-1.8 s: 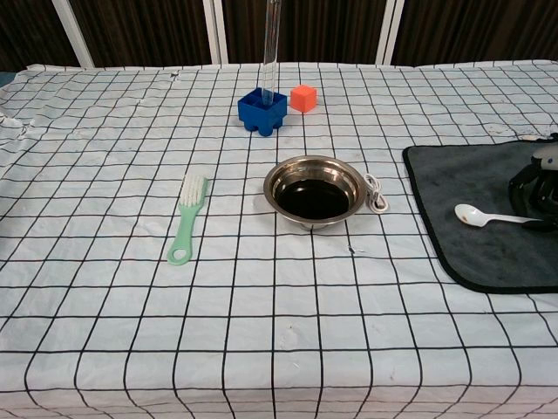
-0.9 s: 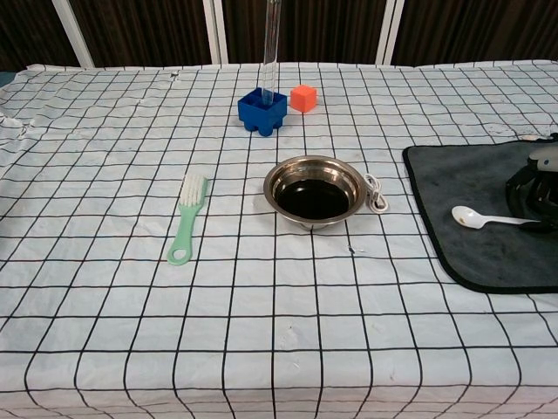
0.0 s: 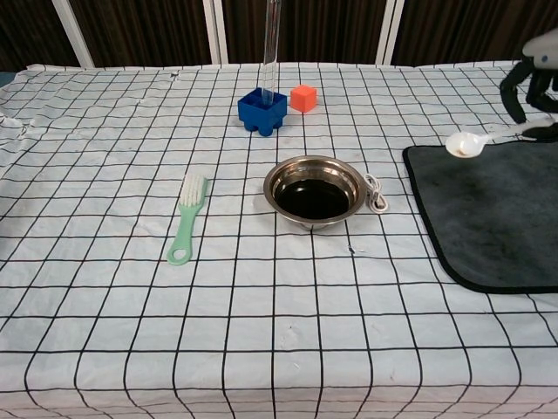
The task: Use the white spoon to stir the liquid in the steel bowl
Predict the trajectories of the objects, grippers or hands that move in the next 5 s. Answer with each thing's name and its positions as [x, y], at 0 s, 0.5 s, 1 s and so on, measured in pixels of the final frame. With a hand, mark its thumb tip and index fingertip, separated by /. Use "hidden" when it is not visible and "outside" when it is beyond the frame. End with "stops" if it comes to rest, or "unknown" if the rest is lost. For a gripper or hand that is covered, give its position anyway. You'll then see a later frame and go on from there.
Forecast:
white plastic spoon: [493, 136] [412, 90] [353, 76] [331, 113] [321, 145] [322, 156] [319, 166] [318, 169] [329, 166] [334, 179] [319, 188]
silver robot hand: [524, 134]/[521, 120] [444, 81]/[439, 65] [385, 60]/[379, 45] [359, 92]/[353, 80] [345, 121]/[336, 111] [342, 134]/[332, 126] [337, 147]/[327, 139] [336, 152]/[325, 144] [347, 148]/[336, 141] [352, 160]/[341, 153] [337, 171]/[326, 164]

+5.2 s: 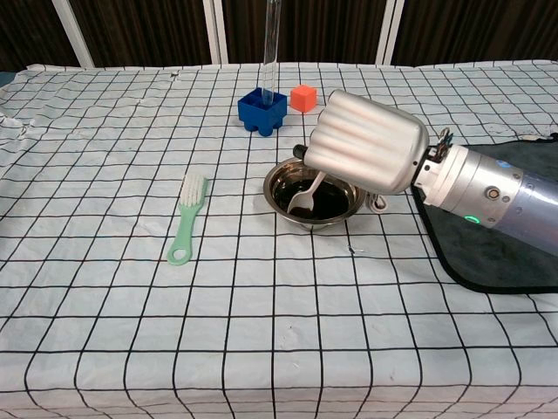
white plastic spoon: [313, 188] [316, 176] [333, 174] [332, 197] [311, 194] [333, 178] [336, 190] [310, 209] [320, 187] [348, 182] [331, 201]
steel bowl with dark liquid: [315, 191] [315, 191] [315, 191] [315, 193] [312, 200] [313, 199] [314, 198] [310, 207] stops
silver robot hand: [330, 172]/[318, 166] [334, 159]/[323, 152] [350, 157]/[340, 151] [353, 184]/[343, 178] [330, 181]/[320, 175] [351, 162]/[341, 156] [354, 173]/[343, 167] [335, 196]/[324, 191] [340, 171]/[329, 164] [365, 163]/[354, 156] [351, 184]/[340, 178]

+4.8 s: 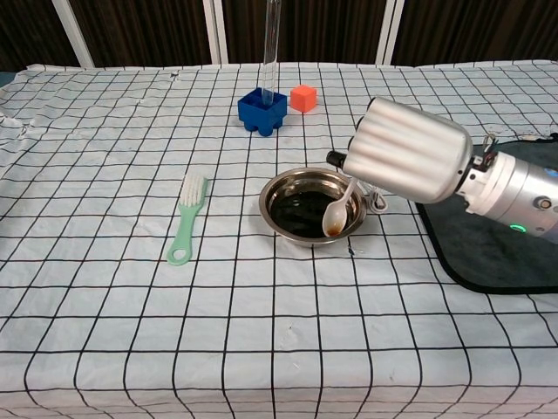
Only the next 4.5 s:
white plastic spoon: [345, 197] [310, 208] [314, 187] [319, 174] [319, 175] [318, 178] [325, 193] [320, 203] [316, 203] [316, 203]
silver robot hand: [363, 178]/[351, 171] [333, 194]/[322, 188] [337, 171]/[325, 164] [342, 156]/[330, 149] [345, 154]/[333, 146] [345, 158]/[334, 148] [349, 167]/[314, 143] [375, 135]/[318, 93] [485, 87]/[466, 19] outside

